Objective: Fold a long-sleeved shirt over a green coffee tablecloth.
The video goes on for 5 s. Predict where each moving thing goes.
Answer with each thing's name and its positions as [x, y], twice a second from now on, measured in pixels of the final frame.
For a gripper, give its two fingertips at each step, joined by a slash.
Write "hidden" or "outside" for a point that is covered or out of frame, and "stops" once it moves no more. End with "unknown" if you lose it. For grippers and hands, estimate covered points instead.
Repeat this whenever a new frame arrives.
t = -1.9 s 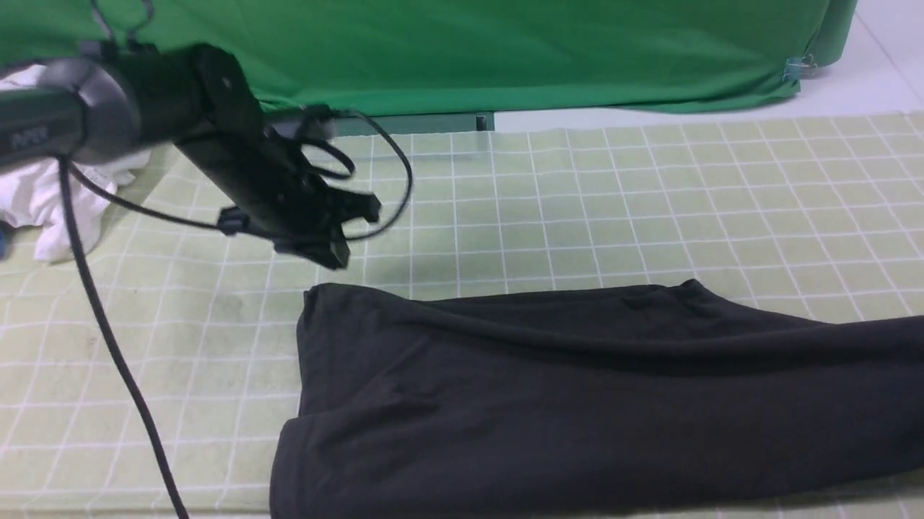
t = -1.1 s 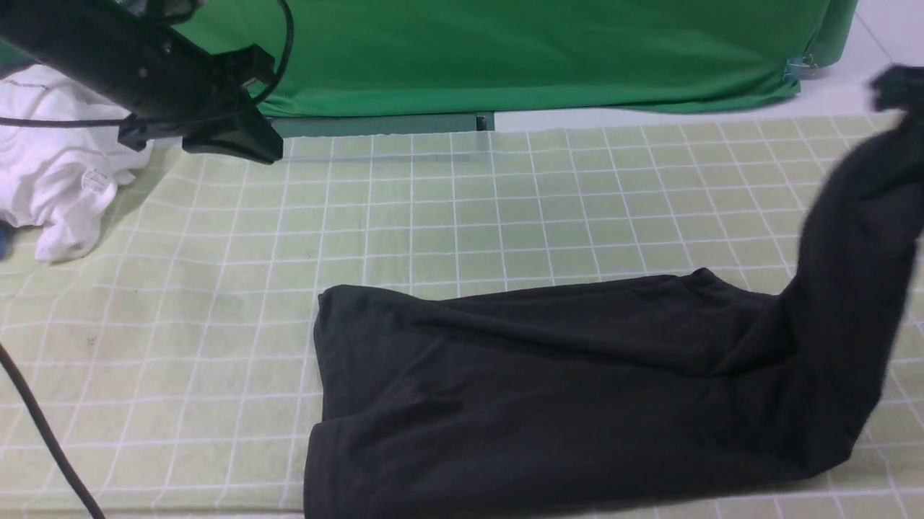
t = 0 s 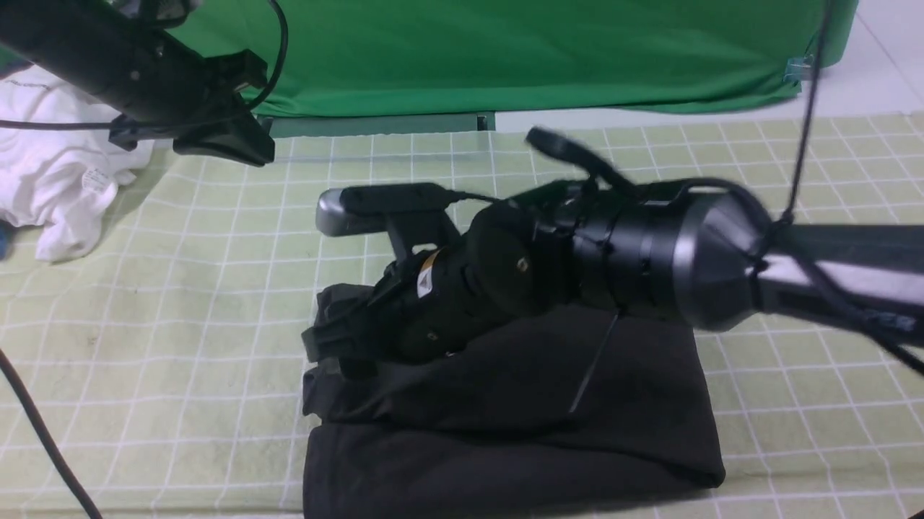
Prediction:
robot's left gripper: [265, 154]/[267, 153] [251, 152]/[257, 150] [227, 162]/[234, 160] [228, 147]/[237, 144] [230, 143]/[241, 140] [217, 145]/[229, 142] [210, 138]/[223, 135] [192, 142]/[208, 140] [189, 142]/[207, 139] [171, 139]/[191, 136] [56, 37]/[82, 37]
robot's right gripper: [327, 355]/[382, 344] [620, 274]/[630, 269] [894, 220]/[897, 218] outside outside outside outside outside outside outside outside

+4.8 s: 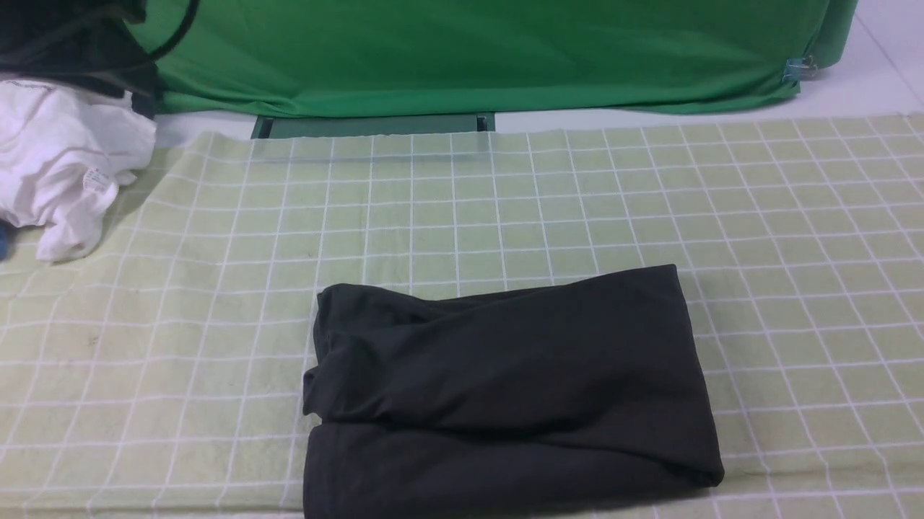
robot's left gripper: [123, 81]/[146, 79] outside outside outside outside outside [11, 419]/[14, 419] [39, 434]/[41, 434] stops

